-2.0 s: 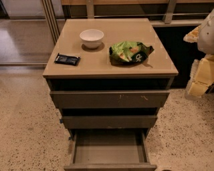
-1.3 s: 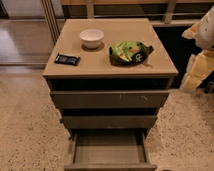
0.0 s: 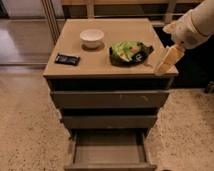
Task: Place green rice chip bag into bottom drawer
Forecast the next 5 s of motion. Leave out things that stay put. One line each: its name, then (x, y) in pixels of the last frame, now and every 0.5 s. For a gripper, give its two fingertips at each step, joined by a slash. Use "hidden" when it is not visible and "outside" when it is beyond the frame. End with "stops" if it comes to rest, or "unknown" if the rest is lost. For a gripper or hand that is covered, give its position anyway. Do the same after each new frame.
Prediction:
green rice chip bag: (130, 52) (130, 52) (130, 52) (130, 52) (130, 52) (130, 53) (130, 53) (130, 54) (134, 59) (138, 64) (137, 70)
robot gripper: (157, 73)/(163, 30) (152, 74)/(160, 31) (147, 71)/(158, 31) (142, 67)/(155, 34) (139, 60)/(149, 41) (141, 54)/(146, 45) (142, 52)/(145, 47) (143, 51)/(146, 47) (147, 51)/(149, 47) (151, 54)/(154, 49) (150, 59)/(152, 54)

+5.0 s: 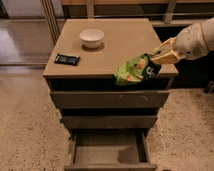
green rice chip bag: (137, 70) (142, 84) (144, 104) (143, 122) (141, 132) (137, 143) (133, 156) (131, 159) (130, 159) (129, 150) (128, 148)
robot gripper: (150, 59)/(152, 54) (154, 72)/(155, 67) (156, 93)/(157, 88) (155, 112)/(156, 107) (152, 123)/(153, 119) (148, 135)/(148, 131) (143, 149)/(143, 145) (140, 152)/(141, 148) (139, 153)/(140, 149) (137, 146)/(138, 142) (135, 144)/(136, 140)

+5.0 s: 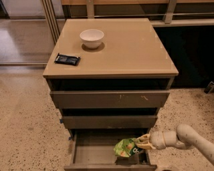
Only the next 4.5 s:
green rice chip bag: (128, 148) (124, 149) (122, 149) (121, 149) (118, 148) (116, 146) (113, 145) stops
robot gripper: (135, 144)/(136, 140) (131, 146)/(132, 142) (129, 146)/(130, 142) (128, 146)/(129, 142) (125, 145)/(126, 141) (124, 144)/(124, 141) (122, 144)/(122, 141) (122, 144)/(122, 141) (122, 144)/(122, 141) (122, 149)/(122, 137)

